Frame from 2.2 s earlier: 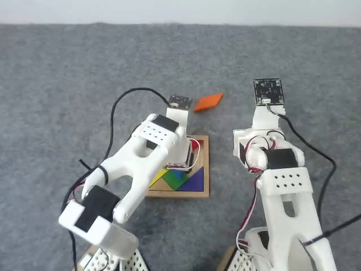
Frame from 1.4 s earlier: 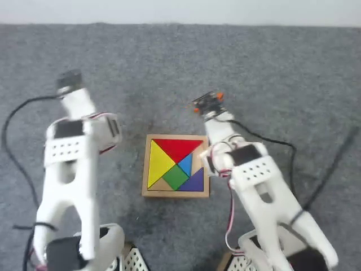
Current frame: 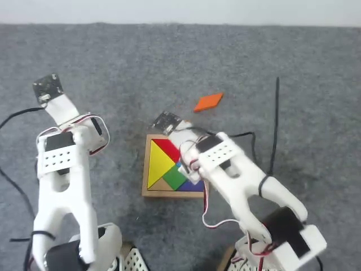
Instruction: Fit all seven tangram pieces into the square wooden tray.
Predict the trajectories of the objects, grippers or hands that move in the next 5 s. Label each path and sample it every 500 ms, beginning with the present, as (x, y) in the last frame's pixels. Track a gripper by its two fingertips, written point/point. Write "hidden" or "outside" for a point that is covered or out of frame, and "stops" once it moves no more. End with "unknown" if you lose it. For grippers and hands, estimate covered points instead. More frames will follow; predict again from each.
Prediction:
orange parallelogram tangram piece: (208, 102) (208, 102) (208, 102) hidden hidden hidden (214, 104) (214, 105) (219, 105) (229, 100) (238, 100)
right gripper: (190, 170)/(193, 167) (206, 121)/(214, 119) (200, 105)/(216, 98) (202, 107)/(217, 98) (204, 110)/(216, 98) (205, 109)/(215, 99) (208, 106)/(220, 101) (208, 105)/(221, 105) (212, 104)/(226, 105) (223, 100)/(236, 98) (232, 102)/(245, 96)

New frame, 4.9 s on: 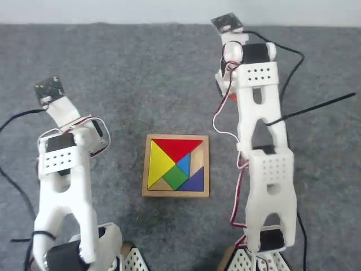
orange parallelogram tangram piece: (238, 96) (238, 114) (242, 108) (243, 117) (242, 127) (244, 142) (244, 142) (244, 142) (244, 142) (244, 143) (258, 100)
right gripper: (231, 97)/(245, 93) (235, 120)/(244, 109) (236, 113)/(250, 104) (234, 120)/(251, 115) (233, 129)/(253, 123) (237, 128)/(271, 124) (236, 134)/(268, 131) (235, 141)/(262, 139) (235, 143)/(256, 142) (237, 142)/(251, 143) (248, 97)/(268, 95)

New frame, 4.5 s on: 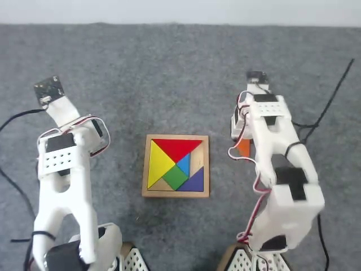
orange parallelogram tangram piece: (244, 143) (258, 100) (272, 57) (249, 102) (226, 148) hidden (223, 150) stops
right gripper: (237, 142)/(251, 143) (248, 97)/(268, 95) (259, 51)/(284, 47) (241, 102)/(261, 97) (222, 153)/(239, 147) (240, 115)/(277, 110) (240, 127)/(274, 123) (231, 138)/(262, 132) (224, 145)/(252, 135) (216, 152)/(242, 139) (216, 153)/(237, 141)

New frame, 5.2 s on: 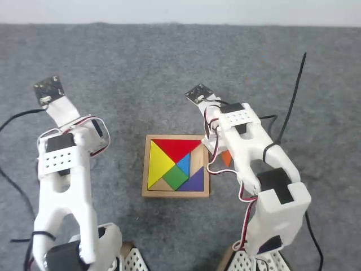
orange parallelogram tangram piece: (226, 150) (227, 150) (232, 150) (233, 149) (233, 148) (205, 150) (201, 156) (196, 159) stops
right gripper: (218, 152)/(236, 141) (219, 152)/(234, 144) (225, 150)/(240, 146) (226, 148)/(241, 147) (225, 147)/(240, 147) (198, 150)/(212, 147) (194, 156)/(208, 154) (188, 159)/(203, 156) stops

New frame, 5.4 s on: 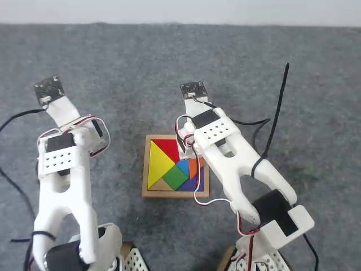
left gripper: (91, 143)/(86, 145) (91, 143)/(86, 145) (91, 143)/(86, 145) (91, 143)/(86, 145) (91, 143)/(86, 145) (95, 142)/(90, 144) (106, 140)/(102, 140) (117, 137)/(113, 137) (113, 171)/(110, 171) (113, 174)/(110, 174) (113, 174)/(110, 174)
right gripper: (188, 161)/(205, 158) (188, 159)/(205, 158) (192, 156)/(209, 156) (214, 149)/(229, 150) (241, 132)/(250, 134) (241, 118)/(245, 118) (238, 117)/(242, 117) (235, 116)/(239, 116) stops

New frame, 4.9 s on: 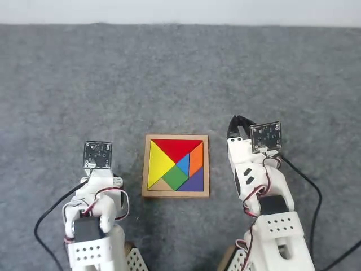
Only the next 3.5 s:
right gripper: (235, 116)/(238, 116) (235, 116)/(238, 116) (235, 116)/(238, 116) (235, 115)/(238, 115) (238, 134)/(241, 134) (240, 153)/(243, 153) (240, 156)/(244, 156) (240, 157)/(244, 157)

